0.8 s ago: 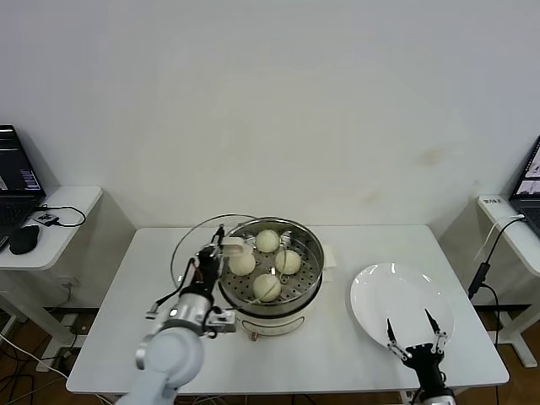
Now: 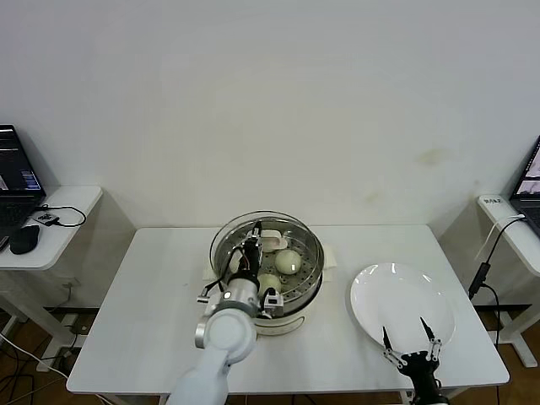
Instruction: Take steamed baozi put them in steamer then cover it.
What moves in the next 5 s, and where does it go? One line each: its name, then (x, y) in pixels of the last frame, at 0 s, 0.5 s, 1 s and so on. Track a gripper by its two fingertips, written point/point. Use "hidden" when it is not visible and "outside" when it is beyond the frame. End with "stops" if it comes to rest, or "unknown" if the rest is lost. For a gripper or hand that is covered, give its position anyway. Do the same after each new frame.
robot's left gripper: (260, 220)/(260, 223) (266, 225)/(266, 228) (269, 226)/(269, 229) (271, 226)/(271, 228) (269, 228)/(269, 230) (272, 225)/(273, 235) (258, 228)/(263, 253) (196, 262)/(229, 282) (116, 316)/(160, 315) (112, 333)/(152, 328) (120, 338)/(159, 334)
robot's right gripper: (423, 319)/(387, 327) (422, 320)/(386, 327) (418, 321)/(382, 329) (417, 322)/(381, 330) (415, 322)/(380, 330) (414, 322)/(379, 330) (413, 323)/(378, 332) (409, 325)/(375, 335) (402, 326)/(367, 336) (386, 324)/(351, 337) (379, 326)/(344, 340)

